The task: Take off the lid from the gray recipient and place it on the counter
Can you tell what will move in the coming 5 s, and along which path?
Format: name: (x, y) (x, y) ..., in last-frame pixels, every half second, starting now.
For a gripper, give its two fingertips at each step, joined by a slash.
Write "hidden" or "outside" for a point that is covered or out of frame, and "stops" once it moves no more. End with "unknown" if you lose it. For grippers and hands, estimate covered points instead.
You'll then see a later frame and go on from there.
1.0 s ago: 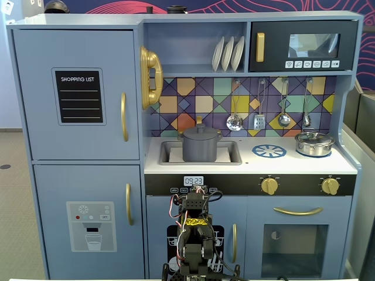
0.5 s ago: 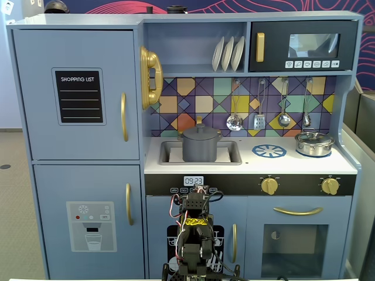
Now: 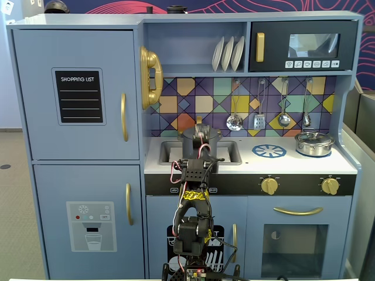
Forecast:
gray pot lid: (200, 132) (200, 132) (200, 132) (200, 132) (200, 132) (200, 131) (200, 131) (224, 136) (249, 142) (269, 148) (264, 157)
black robot gripper: (200, 157)/(204, 157) (197, 137)/(205, 137) (193, 129)/(207, 129) (197, 128)/(213, 129) (199, 125)/(212, 126) (198, 125)/(207, 125) (197, 124)/(203, 124) (221, 130)/(227, 131) (246, 136)/(252, 137) (265, 141)/(271, 143) (262, 150)/(268, 152)

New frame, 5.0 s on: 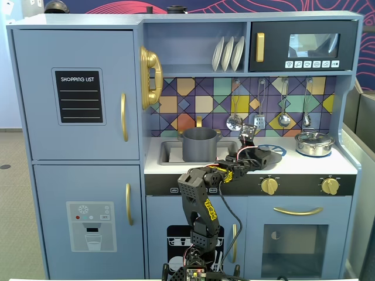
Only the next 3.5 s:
black robot gripper: (262, 150)/(268, 152) (259, 153)/(265, 155) (257, 153)/(263, 155) (258, 152)/(272, 155) (244, 140)/(260, 139) (214, 178)/(225, 178) (196, 206)/(202, 206) (192, 215)/(196, 215)

